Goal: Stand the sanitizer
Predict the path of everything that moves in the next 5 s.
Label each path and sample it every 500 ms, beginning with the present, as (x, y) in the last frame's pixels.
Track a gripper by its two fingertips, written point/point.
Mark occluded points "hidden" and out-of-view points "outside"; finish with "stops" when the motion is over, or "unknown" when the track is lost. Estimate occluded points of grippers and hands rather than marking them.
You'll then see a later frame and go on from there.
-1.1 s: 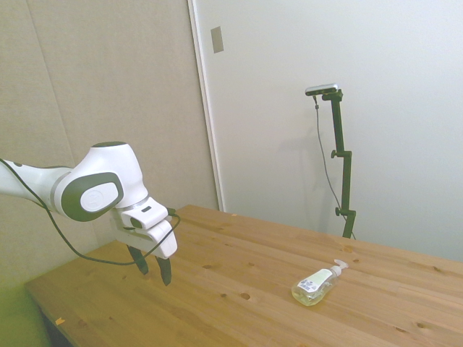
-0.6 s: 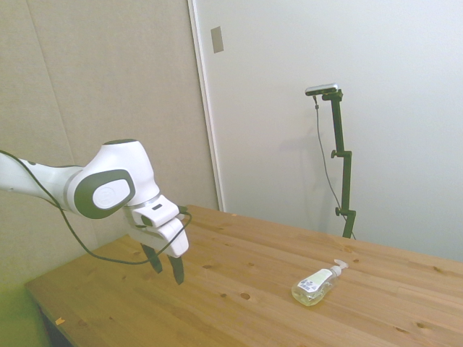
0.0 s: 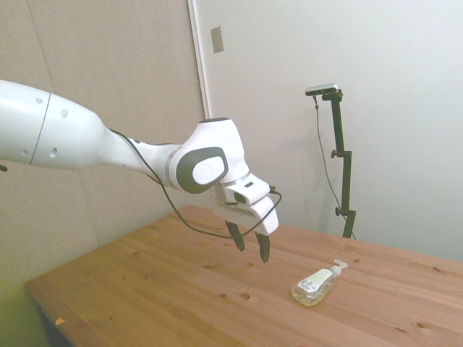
clear sanitizer pump bottle: (317, 285) (317, 285) (317, 285) (317, 285) (317, 285) (317, 284) (319, 280) (321, 277) (317, 263) (308, 242) (292, 224)
gripper: (265, 258)/(243, 248) (315, 261)/(293, 248) (342, 266)/(319, 252) (351, 268)/(328, 255) (351, 273)/(328, 259) (349, 276)/(333, 265) (351, 276)/(344, 271) (351, 271)/(350, 270) (348, 243)/(348, 243) (324, 214)/(324, 214) (304, 197)/(303, 197)

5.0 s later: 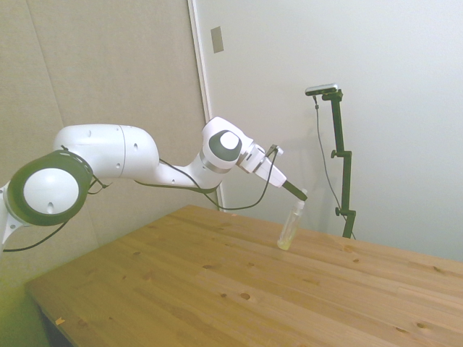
gripper: (304, 197)/(303, 197) (301, 194)/(301, 194) (296, 191)/(296, 191) (295, 196)/(295, 196) (289, 197)/(289, 197) (288, 201)/(288, 197) (289, 203)/(288, 195) (284, 202)/(281, 194) (274, 204)/(269, 195) (260, 216)/(249, 206) (250, 230)/(232, 221)

